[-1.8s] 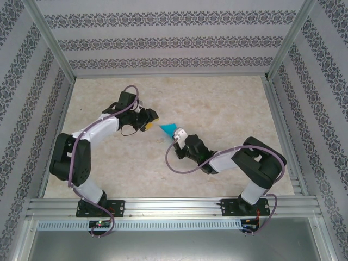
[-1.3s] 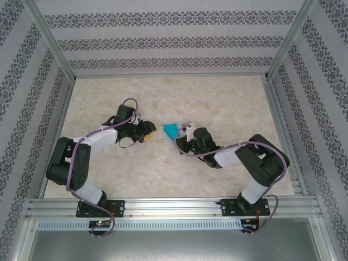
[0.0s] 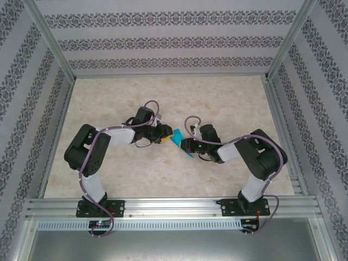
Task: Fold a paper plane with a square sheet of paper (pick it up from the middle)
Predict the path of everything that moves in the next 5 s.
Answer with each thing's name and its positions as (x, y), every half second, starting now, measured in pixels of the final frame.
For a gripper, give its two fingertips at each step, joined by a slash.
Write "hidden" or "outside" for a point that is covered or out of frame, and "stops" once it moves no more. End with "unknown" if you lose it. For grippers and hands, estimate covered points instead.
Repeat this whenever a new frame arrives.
robot's left gripper: (169, 138)/(173, 134) (174, 138)/(177, 135) (174, 138)/(177, 136) (175, 137)/(178, 135) (175, 137)/(178, 135) (176, 136)/(179, 134) (175, 135)/(178, 133) (175, 139)/(177, 137) stops

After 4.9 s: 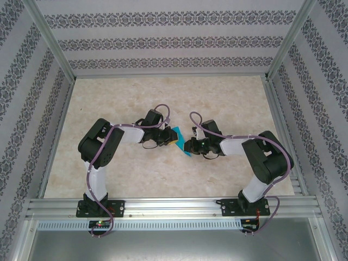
robot's right gripper: (183, 149)/(184, 149) (183, 150)/(184, 150) (182, 150)/(184, 150) (184, 151)/(186, 152) (185, 153)/(185, 153) (185, 153)/(186, 153) (185, 152)/(186, 153) (187, 147)/(189, 148) (184, 153)/(186, 153) (186, 155)/(188, 155) (192, 162)/(193, 162)

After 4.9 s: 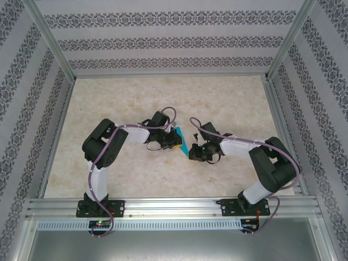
robot's left gripper: (180, 145)/(182, 144) (181, 145)/(182, 144) (181, 145)/(182, 144) (179, 136)/(181, 136) (176, 141)/(178, 141) (175, 141)/(177, 141) (174, 136)/(176, 135) (171, 132)/(173, 132) (168, 128)/(170, 127) (161, 120)/(164, 119) (150, 116)/(159, 113)
robot's right gripper: (189, 159)/(191, 159) (186, 148)/(188, 148) (184, 150)/(185, 151) (185, 150)/(186, 151) (185, 151)/(185, 151) (185, 151)/(186, 151) (184, 151)/(185, 151) (184, 150)/(185, 151) (184, 149)/(184, 150) (183, 148)/(184, 148) (184, 126)/(194, 129)

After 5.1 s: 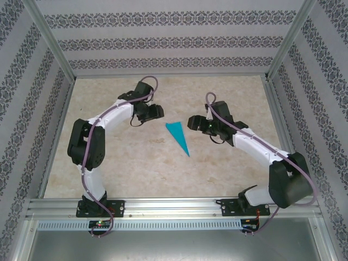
teal folded paper: (178, 135) (178, 135) (178, 135) (188, 131) (186, 137) (184, 143) (183, 143) (184, 143) (188, 142) (191, 138) (186, 129)
robot's left gripper: (151, 119)/(161, 116) (170, 136)/(182, 133) (173, 138)/(175, 138) (181, 130)/(181, 130) (181, 139)/(181, 139) (177, 142)/(177, 142) (176, 142)/(176, 142) (176, 142)/(176, 142) (164, 137)/(173, 135) (143, 135)/(160, 129) (141, 136)/(159, 130)
robot's right gripper: (189, 124)/(200, 127) (202, 130)/(217, 137) (204, 130)/(218, 137) (203, 128)/(216, 135) (194, 133)/(203, 137) (185, 140)/(191, 142) (181, 144)/(188, 146) (181, 150)/(186, 151) (190, 148)/(190, 148) (194, 147)/(196, 147) (194, 148)/(196, 148)

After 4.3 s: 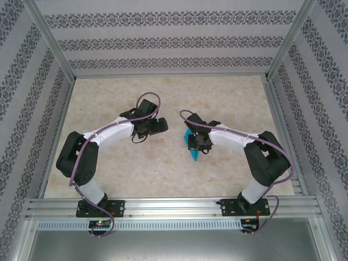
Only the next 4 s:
teal folded paper: (192, 141) (188, 133) (184, 124) (181, 119) (181, 117) stops
robot's left gripper: (148, 133)/(163, 128) (142, 136)/(159, 129) (138, 137)/(155, 130) (132, 139)/(149, 131) (132, 140)/(149, 132) (127, 133)/(144, 125) (101, 119)/(121, 112) (90, 131)/(110, 126) (98, 122)/(117, 120)
robot's right gripper: (195, 147)/(195, 147) (194, 147)/(196, 147) (193, 142)/(193, 142) (181, 122)/(182, 122) (182, 123)/(184, 123) (178, 117)/(186, 117) (214, 98)/(234, 104) (247, 123)/(266, 131) (241, 112)/(260, 118)

